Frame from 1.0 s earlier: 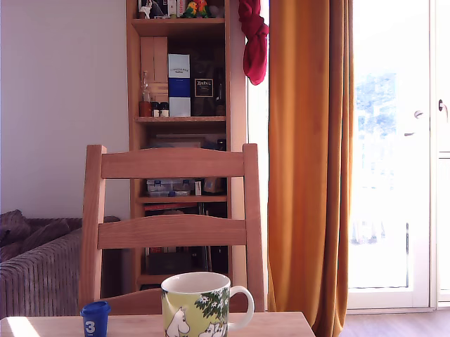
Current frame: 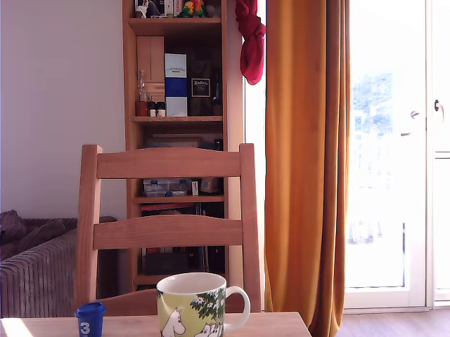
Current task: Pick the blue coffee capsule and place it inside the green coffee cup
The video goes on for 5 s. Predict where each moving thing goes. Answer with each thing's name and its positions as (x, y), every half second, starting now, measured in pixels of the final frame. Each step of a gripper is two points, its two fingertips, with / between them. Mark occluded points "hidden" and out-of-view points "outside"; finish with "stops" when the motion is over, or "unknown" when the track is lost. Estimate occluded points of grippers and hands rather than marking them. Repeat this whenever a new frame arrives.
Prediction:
blue coffee capsule: (91, 322) (91, 322) (91, 322) (91, 322) (91, 322) (91, 322) (91, 322) (91, 322) (90, 322) (119, 287) (165, 237)
black robot gripper: outside outside (34, 257)/(60, 251) (49, 294)/(89, 291) (66, 307)/(105, 303) (69, 303)/(107, 299) (71, 300)/(110, 296) (67, 322)/(106, 319) (74, 324)/(101, 322) (106, 288)/(128, 283) (153, 241)/(174, 231)

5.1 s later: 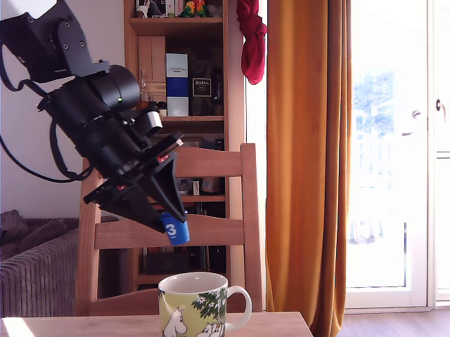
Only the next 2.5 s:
blue coffee capsule: (175, 227) (191, 247) (175, 257) hidden hidden hidden
black robot gripper: (162, 232)/(184, 220) (177, 249)/(201, 241) (164, 257)/(190, 252) (160, 250)/(189, 244) (104, 213)/(120, 209) (59, 183)/(65, 180)

